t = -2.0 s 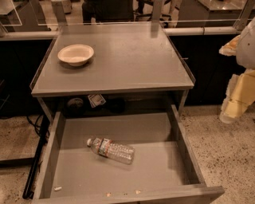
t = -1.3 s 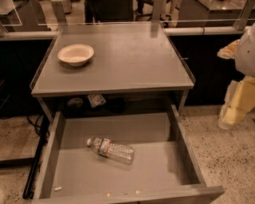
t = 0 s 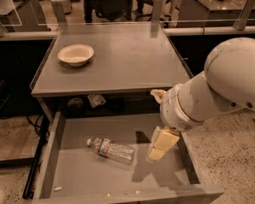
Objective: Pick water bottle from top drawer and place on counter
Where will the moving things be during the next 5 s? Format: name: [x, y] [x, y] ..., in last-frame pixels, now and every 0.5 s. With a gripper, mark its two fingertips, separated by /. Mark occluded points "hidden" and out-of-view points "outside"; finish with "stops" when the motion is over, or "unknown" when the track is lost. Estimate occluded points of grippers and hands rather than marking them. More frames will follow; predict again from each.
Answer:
robot gripper with yellow fingers: [151, 160]/[152, 92] [143, 166]/[146, 97] [136, 171]/[140, 101] [125, 182]/[131, 110] [119, 182]/[125, 116] [123, 177]/[129, 120] [118, 177]/[125, 121] [113, 178]/[120, 127] [111, 180]/[119, 133] [111, 173]/[117, 138] [110, 165]/[114, 144]

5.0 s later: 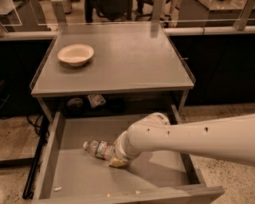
clear plastic water bottle: [108, 152] [109, 150] [112, 146] [124, 132] [137, 119] [136, 112] [136, 102] [135, 99] [130, 90] [130, 87] [132, 78]
robot gripper with yellow fingers: [110, 165]/[114, 144] [112, 162]/[115, 143] [116, 157]/[119, 139] [128, 146]/[131, 125] [141, 133]/[145, 111] [141, 126]/[145, 105] [141, 117]/[145, 95] [140, 113]/[144, 91] [136, 104]/[139, 82] [136, 100]/[138, 79] [138, 90]/[139, 69]

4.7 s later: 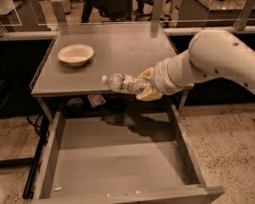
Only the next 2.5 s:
clear plastic water bottle: [131, 84] [132, 74] [133, 71] stops
robot gripper with yellow fingers: [137, 97]/[139, 76] [138, 86]/[140, 66] [139, 82]/[140, 62] [139, 81]/[141, 61] [140, 80]/[141, 61] [145, 91]/[142, 53]

